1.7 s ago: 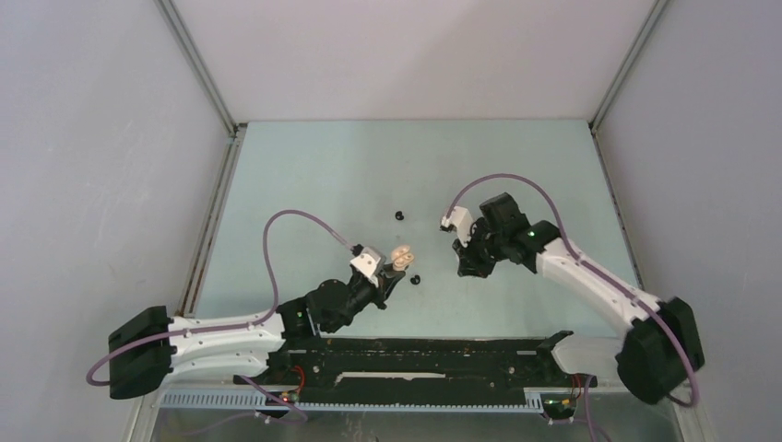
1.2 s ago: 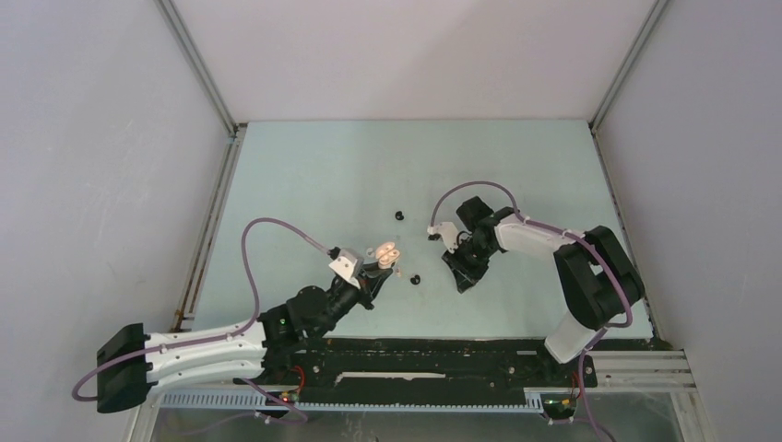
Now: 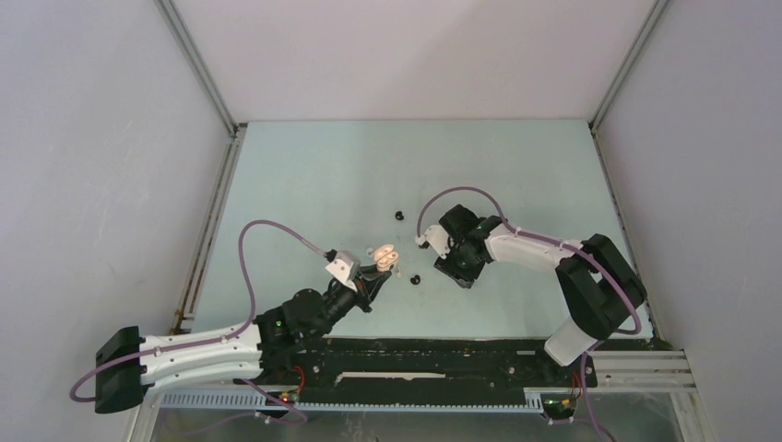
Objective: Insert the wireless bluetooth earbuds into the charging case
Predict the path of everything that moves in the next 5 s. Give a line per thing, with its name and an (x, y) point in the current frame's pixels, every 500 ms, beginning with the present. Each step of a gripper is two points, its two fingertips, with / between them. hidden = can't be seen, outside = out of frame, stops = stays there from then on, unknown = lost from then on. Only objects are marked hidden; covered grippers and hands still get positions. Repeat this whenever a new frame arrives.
pink charging case: (386, 256) (385, 256) (388, 257) (393, 258) (398, 259) (415, 263) (421, 264) stops
pink earbud: hidden hidden hidden hidden (473, 227) (448, 239) (426, 255) (417, 256) stops
robot's left gripper: (387, 269)/(388, 269) (387, 269)/(388, 269) (387, 268)/(387, 269) (388, 270)/(388, 270) (399, 270)/(399, 271) (418, 275)/(419, 275) (422, 275)/(423, 276) (426, 274)/(427, 274) stops
robot's right gripper: (462, 284)/(468, 274) (458, 281)/(463, 273) (460, 280)/(464, 273) (463, 277)/(464, 274) (471, 229)/(473, 226) (447, 241)/(448, 236) (419, 256)/(419, 252) (415, 257)/(415, 252) stops

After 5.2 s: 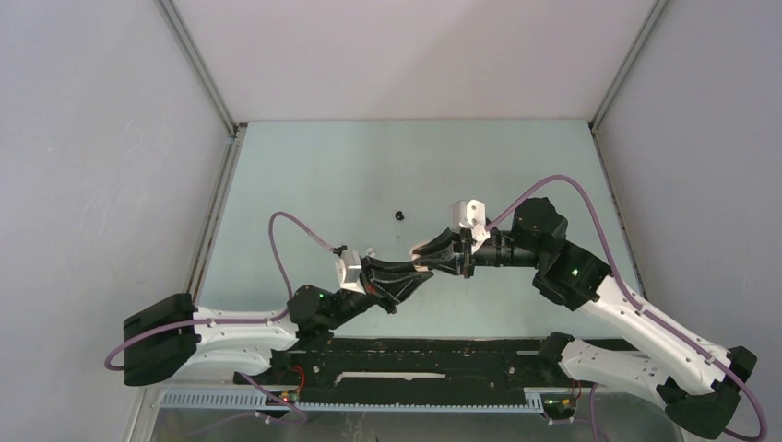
pink charging case: (422, 258) (420, 256) (422, 256) (424, 259) (429, 271) (432, 281) (433, 284) (433, 286) (433, 286) (413, 272) (379, 260)
pink earbud: (414, 256) (414, 256) (417, 259) (419, 262) (424, 274) (428, 285) (428, 289) (428, 291) (428, 291) (410, 278) (375, 267)
robot's left gripper: (430, 268)/(431, 269) (429, 269)/(429, 269) (428, 268)/(428, 269) (429, 270)/(429, 271) (432, 280)/(432, 280) (431, 292)/(431, 293) (431, 295)/(432, 296) (431, 296)/(432, 297) (431, 296)/(431, 297) (416, 282)/(417, 282) (376, 270)/(377, 270)
robot's right gripper: (413, 257)/(413, 253) (412, 259)/(413, 253) (413, 264)/(414, 251) (420, 275)/(421, 250) (432, 283)/(431, 239) (431, 290)/(430, 249) (428, 291)/(426, 250) (430, 291)/(429, 251) (438, 299)/(434, 256) (461, 252)/(468, 222) (437, 264)/(439, 255)

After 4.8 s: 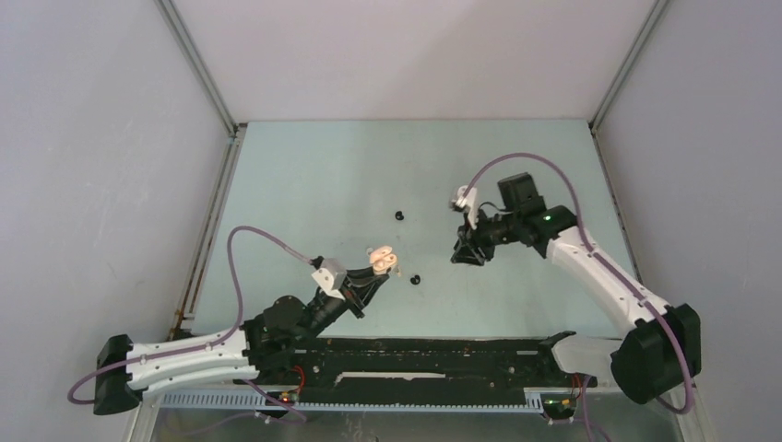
pink charging case: (384, 260) (368, 261) (371, 266) (373, 268) stops
robot's right gripper: (451, 259)/(453, 249) (411, 260)/(414, 251) (386, 259)/(389, 248) (393, 263)/(395, 252) (405, 275)/(407, 261) (413, 282)/(415, 271) (409, 282)/(411, 275) (406, 279)/(408, 272) (405, 274)/(407, 267) (398, 288)/(399, 279) (395, 291)/(396, 284)

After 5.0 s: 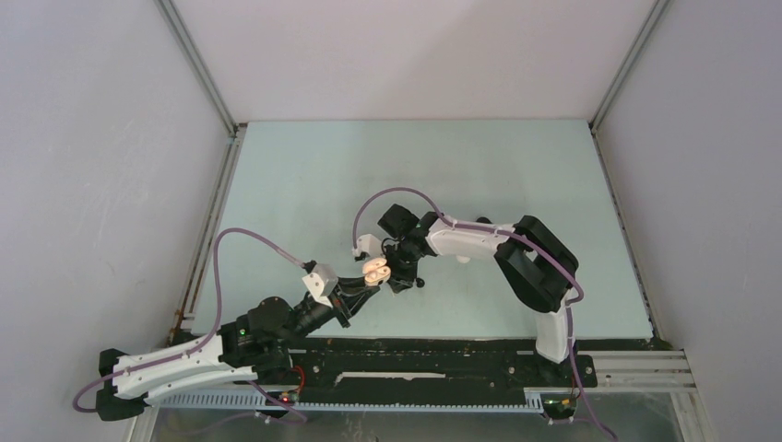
pink charging case: (376, 271) (376, 271) (377, 272) (378, 272) (378, 272) (378, 271) (380, 267) (382, 258) (387, 254) stops
pink earbud: (373, 277) (373, 277) (374, 278) (374, 278) (374, 278) (375, 277) (376, 273) (380, 264) (384, 260) stops
robot's left gripper: (378, 283)/(378, 284) (378, 284)/(378, 284) (379, 285)/(379, 285) (379, 285)/(379, 286) (379, 286)/(380, 286) (379, 286)/(379, 286) (382, 278)/(382, 279) (386, 269)/(386, 269) (390, 263)/(391, 264) (393, 266)/(393, 266) (394, 270)/(394, 270)
robot's right gripper: (395, 291)/(395, 284) (390, 293)/(390, 286) (387, 290)/(387, 284) (390, 288)/(390, 281) (390, 286)/(390, 282) (411, 276)/(412, 272) (443, 227)/(444, 222) (449, 209)/(450, 203) (419, 231)/(419, 226) (401, 252)/(400, 248) (397, 256)/(396, 253)

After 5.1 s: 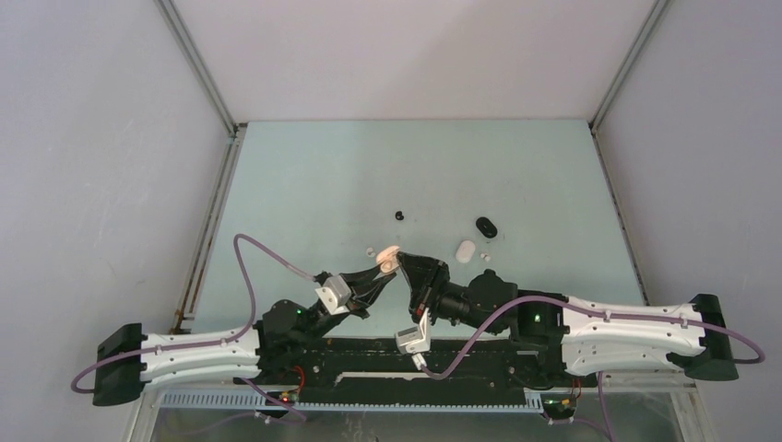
pink charging case: (389, 259) (387, 259) (389, 259) (389, 258) (389, 257) (389, 256) (401, 268) (415, 287) (419, 284) stops
pink earbud: (386, 266) (385, 266) (385, 266) (385, 266) (386, 265) (385, 264) (397, 274) (410, 292) (414, 289) stops
pink earbud: (397, 254) (397, 254) (398, 252) (398, 252) (399, 251) (401, 249) (409, 267) (423, 287) (429, 284) stops
robot's left gripper: (393, 269)/(394, 270) (393, 270)/(393, 270) (392, 269)/(392, 270) (392, 268)/(392, 269) (392, 269)/(392, 269) (392, 267)/(393, 268) (400, 278)/(400, 279) (410, 298)/(410, 299) (418, 293)/(418, 294) stops
robot's right gripper: (397, 259)/(396, 257) (398, 258)/(397, 255) (399, 253)/(398, 250) (399, 252)/(397, 250) (404, 254)/(399, 250) (409, 265)/(396, 255) (460, 236)/(460, 210) (470, 273)/(467, 251) (454, 306)/(449, 285) (443, 298)/(440, 275) (442, 302)/(438, 282)

